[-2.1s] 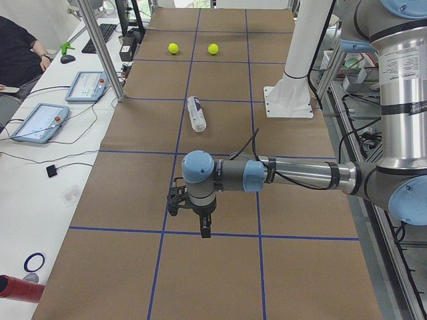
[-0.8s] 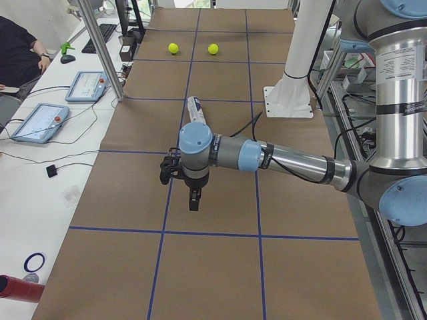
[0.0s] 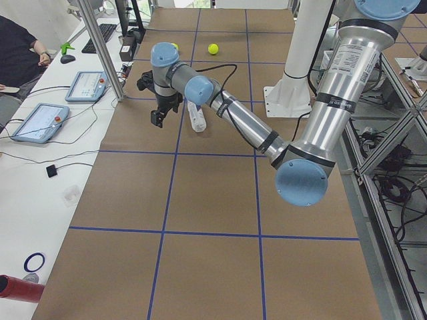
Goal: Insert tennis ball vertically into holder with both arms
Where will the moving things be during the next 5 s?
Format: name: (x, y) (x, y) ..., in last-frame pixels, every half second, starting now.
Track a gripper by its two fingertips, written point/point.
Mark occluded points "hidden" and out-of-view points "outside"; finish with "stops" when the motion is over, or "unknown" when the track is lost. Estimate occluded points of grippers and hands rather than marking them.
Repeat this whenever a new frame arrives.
robot's left gripper: (160, 127)/(175, 113) (176, 107)/(193, 100) (187, 95)/(203, 92) (189, 89)/(204, 87) (186, 93)/(201, 90) (185, 96)/(200, 94) (186, 97)/(201, 96) (186, 99)/(200, 97) (186, 101)/(200, 99) (185, 103)/(199, 101) (184, 104)/(199, 102)

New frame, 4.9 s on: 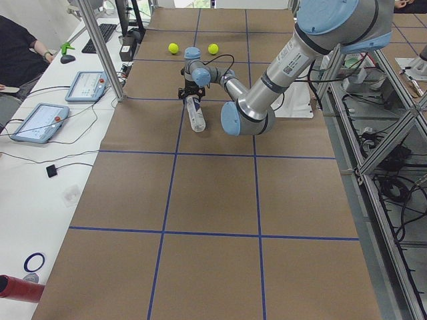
clear tennis ball can: (195, 113) (196, 114) (197, 114) (195, 109) (193, 100) (190, 91) (189, 85) (191, 83) (193, 81) (196, 79) (197, 79)
robot's left gripper: (184, 104)/(199, 102) (185, 104)/(199, 102) (187, 104)/(201, 103) (188, 105)/(201, 103) (188, 103)/(200, 101) (181, 85)/(193, 84) (175, 70)/(187, 67) (175, 69)/(187, 64) (183, 65)/(195, 59) (190, 65)/(202, 58) (188, 68)/(199, 63)

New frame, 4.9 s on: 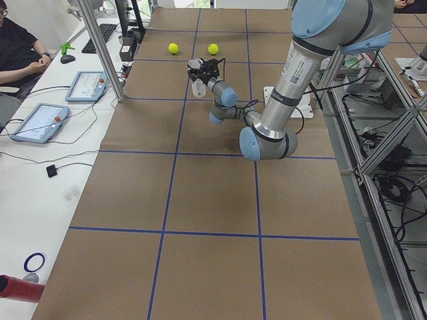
clear tennis ball can: (197, 78) (195, 83) (195, 85) (196, 87) stops
robot's left gripper: (189, 65)/(200, 60) (186, 72)/(197, 66) (187, 72)/(198, 67) (187, 73)/(198, 68) (188, 74)/(199, 69) (187, 74)/(199, 69) (187, 75)/(200, 69) (187, 75)/(201, 68) (188, 71)/(202, 64) (191, 82)/(205, 74) (198, 105)/(211, 97)

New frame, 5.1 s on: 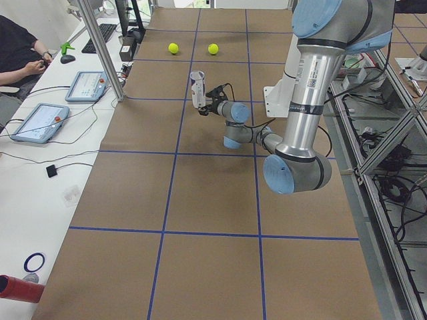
yellow tennis ball: (213, 49) (213, 49) (213, 49) (213, 49) (213, 49) (213, 49) (212, 48) (211, 48) (208, 46) (205, 45) (201, 43)
robot's left gripper: (199, 107)/(212, 99) (200, 105)/(212, 97) (199, 105)/(211, 97) (198, 105)/(211, 97) (198, 104)/(210, 96) (198, 105)/(210, 97) (198, 105)/(210, 98) (197, 107)/(210, 99) (197, 107)/(210, 100) (197, 106)/(209, 98) (193, 101)/(205, 94)
robot's right gripper: (208, 5)/(208, 0) (207, 13)/(208, 9) (206, 30)/(207, 26) (210, 42)/(210, 37) (213, 49)/(212, 43) (216, 54)/(214, 47) (215, 55)/(214, 48) (214, 54)/(213, 48) (209, 48)/(208, 43) (204, 46)/(203, 42) (201, 46)/(200, 43)

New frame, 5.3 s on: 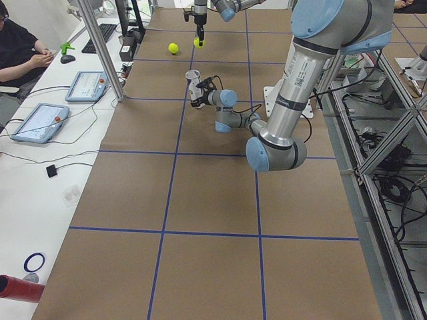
yellow tennis ball: (199, 42) (199, 42) (199, 42) (198, 41) (198, 42) (198, 44) (198, 45) (199, 46) (199, 49) (196, 55) (194, 61)
robot's right gripper: (201, 46)/(199, 43) (200, 46)/(199, 43) (201, 46)/(199, 42) (200, 45)/(198, 42) (199, 45)/(197, 42) (199, 48)/(198, 45) (200, 49)/(198, 47) (200, 49)/(198, 47) (202, 52)/(200, 51) (198, 59)/(198, 57) (191, 64)/(191, 62)

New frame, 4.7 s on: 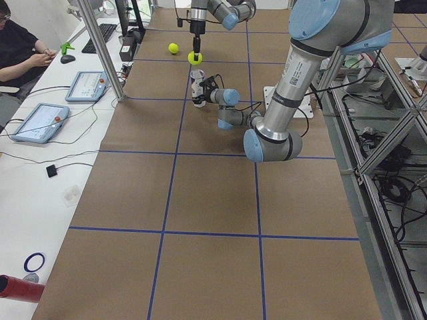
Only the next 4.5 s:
yellow tennis ball: (195, 58) (194, 63) (194, 68) (195, 67) (197, 66) (196, 70) (196, 73) stops
robot's right gripper: (196, 61)/(195, 59) (190, 66)/(190, 63) (193, 72)/(193, 69) (195, 72)/(195, 69) (198, 70)/(197, 67) (198, 69)/(197, 66) (198, 67)/(197, 63) (198, 66)/(197, 62) (197, 65)/(197, 62) (193, 63)/(193, 62)

